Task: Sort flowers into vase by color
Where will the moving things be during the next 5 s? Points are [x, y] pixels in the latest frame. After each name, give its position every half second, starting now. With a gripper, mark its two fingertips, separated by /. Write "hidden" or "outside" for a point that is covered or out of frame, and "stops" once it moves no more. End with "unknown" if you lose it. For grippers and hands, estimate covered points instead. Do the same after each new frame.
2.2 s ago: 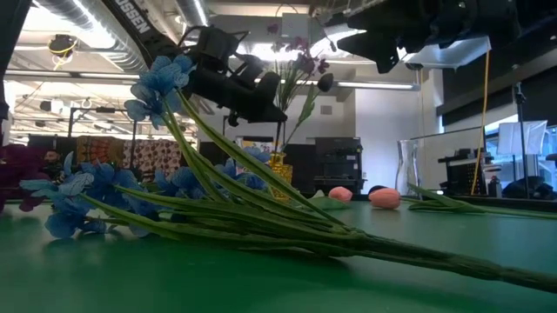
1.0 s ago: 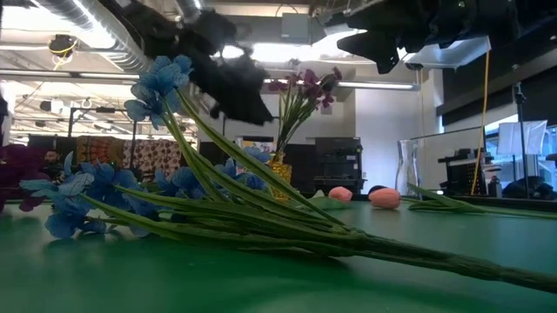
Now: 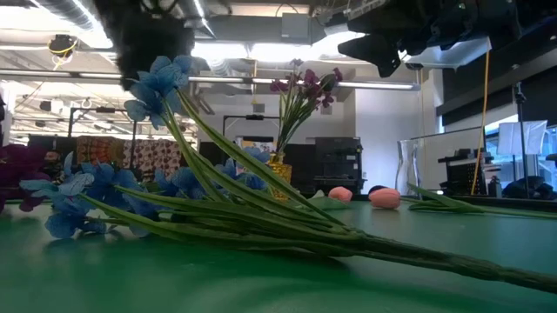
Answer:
black tulip: hidden hidden hidden hidden hidden hidden [221, 101] [249, 31] [272, 5] [278, 5] [276, 9]
robot's left gripper: [167, 121]/[170, 116] [140, 152]/[143, 152] [122, 188]/[123, 189] [118, 203]/[119, 205] [122, 203]/[122, 204] [171, 172]/[171, 172] [224, 100]/[224, 100] [264, 4]/[264, 4] outside outside outside
robot's right gripper: [349, 28]/[340, 50] [350, 29]/[340, 51] [350, 32]/[341, 53] [350, 32]/[341, 53] [350, 33]/[341, 53] [350, 33]/[341, 54] [351, 35]/[342, 56] [341, 3]/[335, 28] outside outside outside

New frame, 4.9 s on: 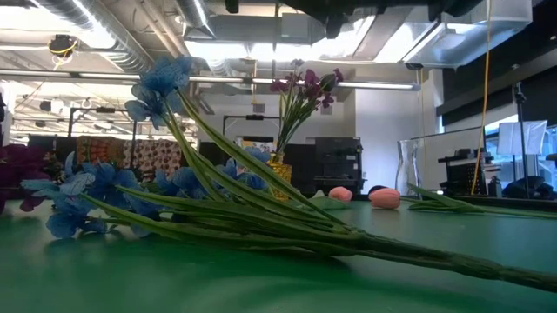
purple flower bunch: [299, 110] [299, 110] [299, 110] [297, 110] [294, 110] [291, 110] [289, 110] [286, 109] [287, 109] [293, 110] [298, 110]
black tulip: [276, 9] [276, 9] [280, 17] [280, 37] [279, 59] [278, 78] [277, 87] [275, 95] [272, 101] [267, 103] [264, 104]
robot's left gripper: outside outside outside [263, 4]/outside [259, 21]/[264, 12] [256, 29]/[261, 21] [256, 31]/[260, 23] [256, 31]/[260, 23] [254, 35]/[259, 27] [250, 44]/[255, 37] [230, 30]/[234, 20]
robot's right gripper: outside outside [280, 16]/[280, 16] [294, 45]/[294, 45] [286, 82]/[286, 82] [275, 98]/[275, 98] [276, 97]/[276, 97] [275, 111]/[275, 111] [273, 127]/[276, 128] [283, 122]/[290, 126] [296, 67]/[300, 77]

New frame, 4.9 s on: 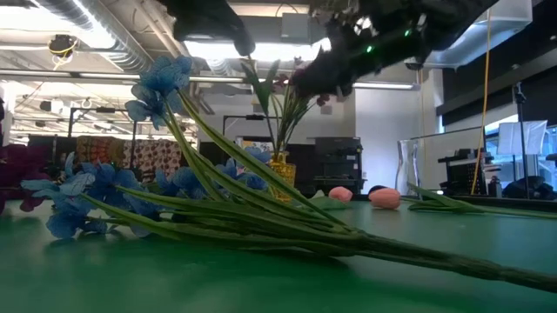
purple flower bunch: [16, 177] [16, 177] [16, 177] [16, 177] [16, 177] [11, 180] [22, 165] [100, 76] [167, 27] [226, 6] [266, 3]
robot's left gripper: [237, 34]/[241, 26] [183, 65]/[187, 54] [81, 102]/[82, 95] outside outside outside outside [95, 69]/[96, 69] outside outside outside
robot's right gripper: [293, 79]/[298, 87] [308, 45]/[310, 56] [312, 53]/[315, 62] [312, 53]/[315, 63] [312, 49]/[314, 60] [314, 53]/[315, 64] [314, 54]/[316, 65] [314, 49]/[314, 61] outside outside outside

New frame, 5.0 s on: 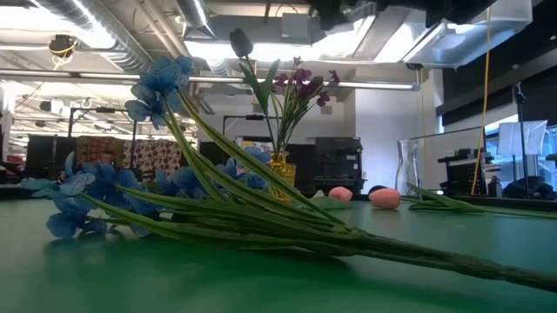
purple flower bunch: [298, 110] [298, 110] [298, 110] [298, 110] [298, 110] [298, 110] [298, 110] [298, 110] [292, 111] [285, 111] [287, 111]
black tulip: [263, 104] [263, 104] [263, 104] [263, 104] [263, 104] [263, 104] [263, 104] [263, 104] [271, 103] [283, 102] [288, 102]
purple flower bunch: [268, 3] [277, 5] [277, 9] [290, 12] [312, 16] [328, 23] [313, 39] [297, 54] [293, 69] [290, 81] [282, 93]
robot's left gripper: outside outside outside outside outside outside [223, 22]/[227, 15] [221, 35]/[225, 27] stops
robot's right gripper: outside outside outside outside [314, 0]/[314, 1] [320, 43]/[320, 44] [306, 70]/[306, 70] [283, 90]/[283, 90] [287, 102]/[288, 102] [288, 116]/[288, 116] [286, 118]/[289, 120]

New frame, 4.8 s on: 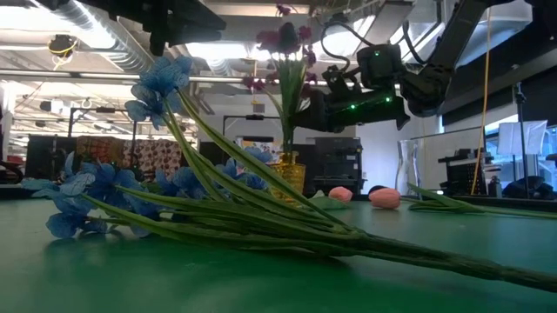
purple flower bunch: [284, 111] [290, 111] [295, 111] stops
purple flower bunch: [287, 83] [276, 104] stops
pink tulip: [448, 204] [448, 204] [448, 204] [448, 204] [448, 204] [448, 204] [448, 204] [448, 204] [448, 204] [446, 203] [430, 187]
robot's left gripper: [221, 35]/[225, 26] [221, 35]/[225, 27] [220, 40]/[224, 32] [216, 54]/[219, 47] [215, 56]/[220, 47] [235, 46]/[239, 36] [242, 30]/[246, 18] [252, 60]/[258, 49] [257, 67]/[263, 57] stops
robot's right gripper: [288, 119]/[289, 120] [284, 119]/[290, 123] [297, 110]/[303, 114] [331, 100]/[333, 111] [379, 113]/[376, 129] [449, 163]/[451, 167] [480, 195]/[480, 196] [478, 211]/[478, 210] [472, 209]/[472, 209] [471, 209]/[471, 209] [442, 198]/[442, 198]

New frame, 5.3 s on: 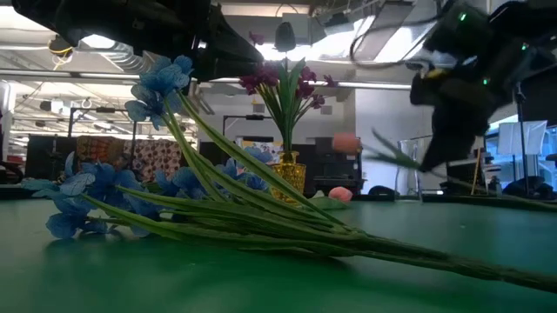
pink tulip: [419, 167] [407, 96] [404, 70] [399, 48] [400, 53] [404, 68] [393, 79] [397, 61] [398, 76] [397, 101] [393, 124]
robot's right gripper: [420, 167]/[420, 167] [399, 90]/[399, 90] [395, 62]/[395, 62] [396, 36]/[396, 36] [400, 43]/[400, 43] [400, 69]/[400, 69] [389, 68]/[390, 68] [396, 52]/[396, 52] [396, 67]/[396, 67] [396, 80]/[399, 81] [400, 64]/[410, 70]

